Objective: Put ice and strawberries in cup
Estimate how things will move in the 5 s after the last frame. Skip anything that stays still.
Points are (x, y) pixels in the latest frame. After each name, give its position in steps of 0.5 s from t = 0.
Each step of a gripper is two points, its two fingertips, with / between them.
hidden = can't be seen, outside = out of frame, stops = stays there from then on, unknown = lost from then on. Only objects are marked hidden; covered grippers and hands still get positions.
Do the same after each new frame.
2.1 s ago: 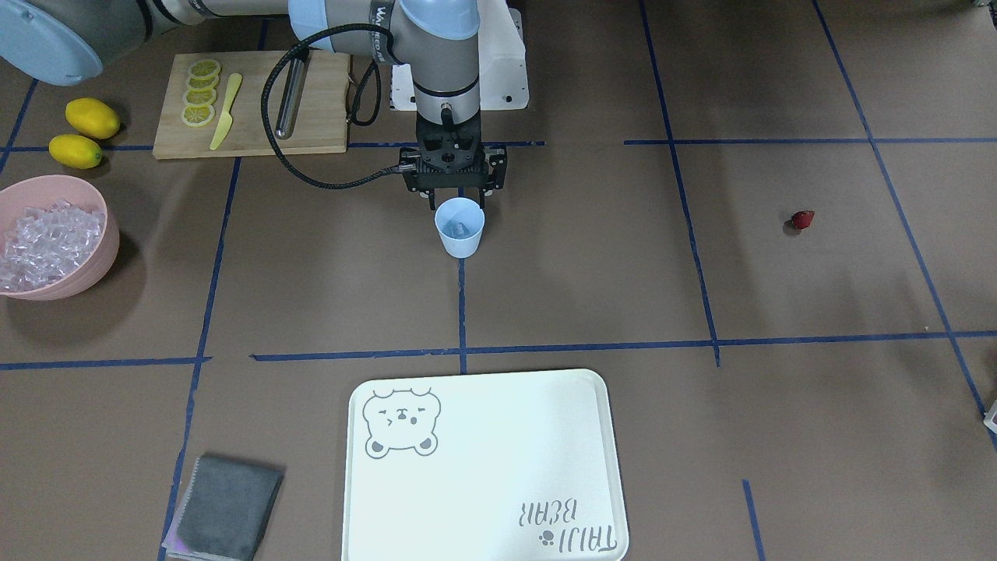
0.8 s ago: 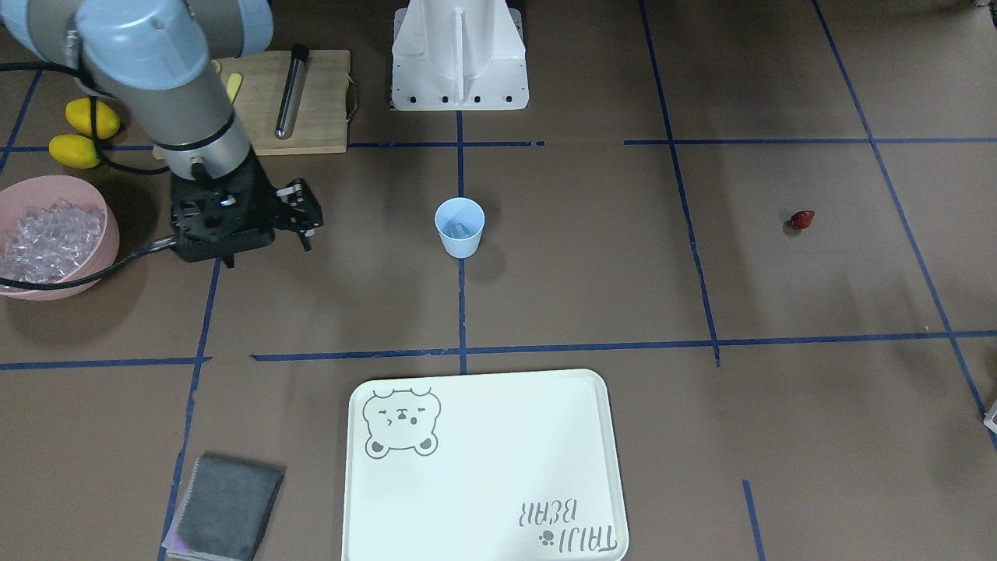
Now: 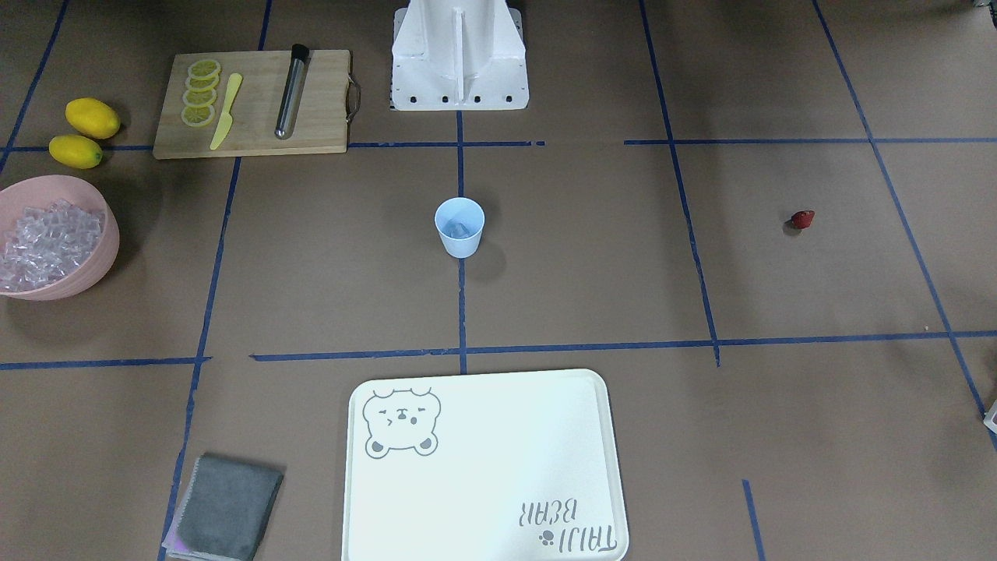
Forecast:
red strawberry: (801, 220) (801, 220) (801, 220) (801, 220) (801, 220) (801, 220) (801, 220) (802, 220) (803, 220) (786, 210) (760, 195)
robot's left gripper: outside outside outside outside (953, 213)/(895, 208) (896, 222)/(843, 220) (859, 229)/(810, 227) (828, 225)/(781, 223) (818, 224)/(784, 223) (803, 221)/(786, 220) (793, 199)/(776, 198)

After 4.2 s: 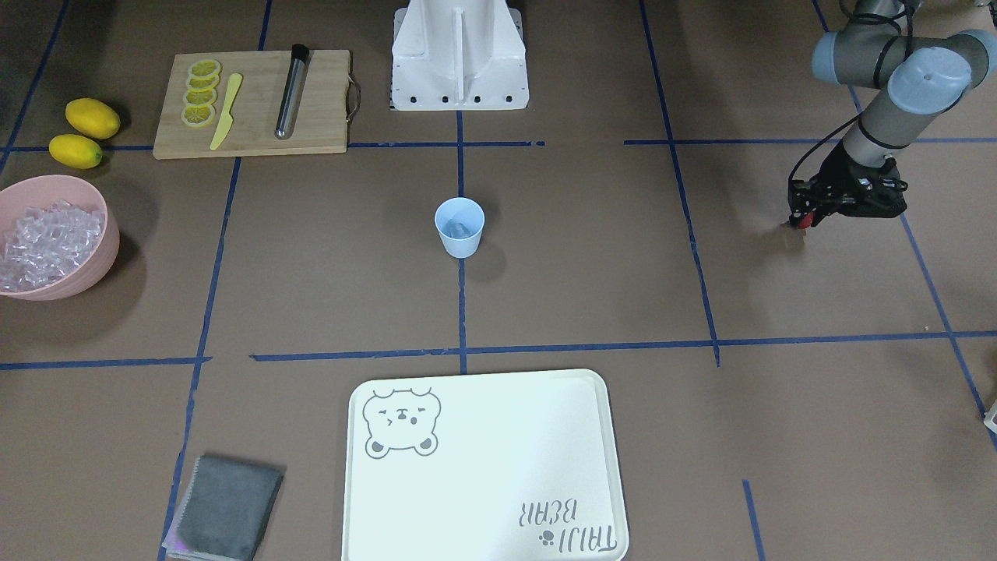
red strawberry: (804, 220) (777, 205) (751, 190) (724, 175) (639, 181) (550, 187) (498, 204) (469, 204) (462, 214) (461, 224) (461, 224)
robot's left gripper: (810, 224)/(790, 224) (798, 216)/(782, 215) (787, 189)/(769, 188) (731, 182)/(710, 181) (630, 175)/(609, 175) (558, 195)/(537, 196) (505, 210)/(485, 213) (479, 207)/(460, 210) (462, 216)/(440, 220) (485, 210)/(427, 217) (601, 210)/(541, 208)

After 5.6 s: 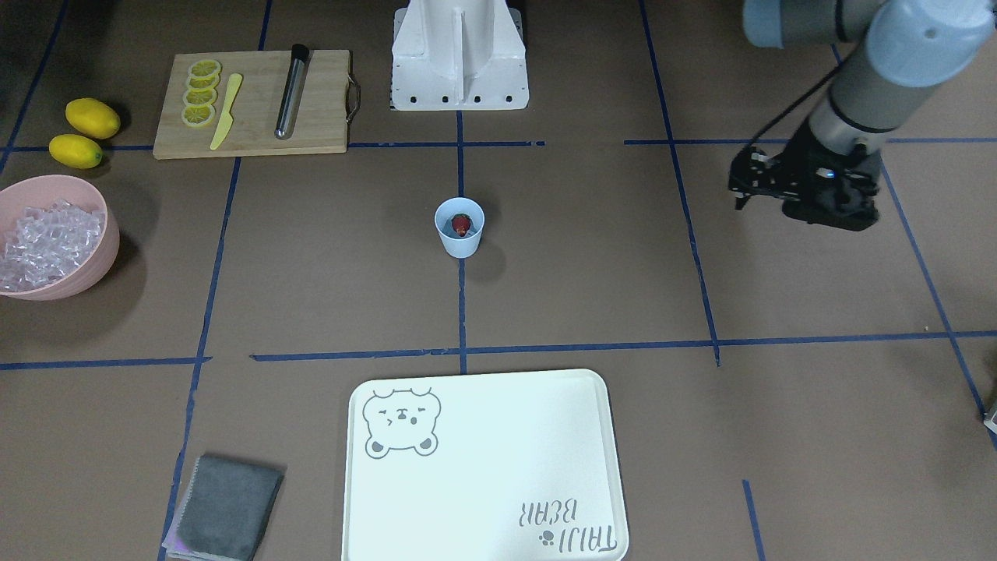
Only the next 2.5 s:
robot's left gripper: (801, 219)/(736, 207) (976, 204)/(906, 193) outside outside stops

